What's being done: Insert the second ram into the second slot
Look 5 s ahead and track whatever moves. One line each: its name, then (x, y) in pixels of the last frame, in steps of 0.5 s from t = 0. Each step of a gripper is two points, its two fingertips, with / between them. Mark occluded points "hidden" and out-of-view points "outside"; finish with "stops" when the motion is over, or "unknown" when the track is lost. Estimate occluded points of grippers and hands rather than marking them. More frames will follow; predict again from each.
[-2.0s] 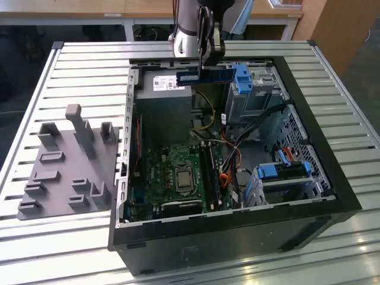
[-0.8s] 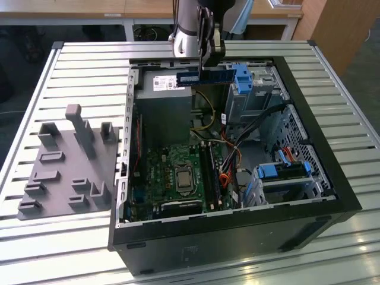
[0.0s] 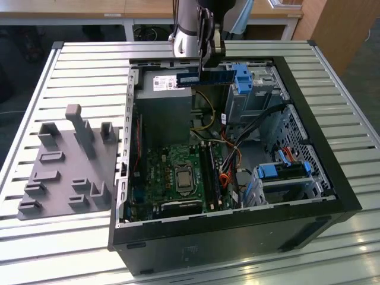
blue RAM stick: (206, 79) (207, 81) (207, 81) (207, 84) (207, 86) (207, 86) stops
black robot gripper: (205, 78)/(205, 75) (205, 80)/(205, 77) (205, 80)/(205, 78) (206, 83)/(206, 80) (206, 84)/(206, 82) (206, 85)/(206, 83) stops

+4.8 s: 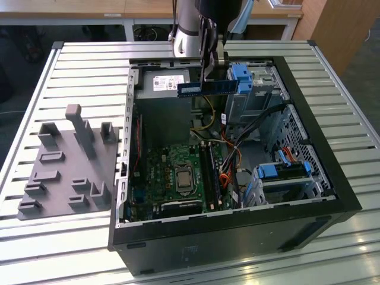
blue RAM stick: (208, 88) (208, 90) (208, 91) (209, 91) (209, 92) (209, 93) (209, 94) (209, 95) stops
black robot gripper: (207, 87)/(207, 85) (207, 88)/(207, 86) (207, 89)/(207, 87) (207, 90)/(207, 88) (208, 91)/(208, 89) (208, 92)/(208, 89) (208, 93)/(208, 91) (208, 94)/(208, 92) (208, 96)/(208, 93) stops

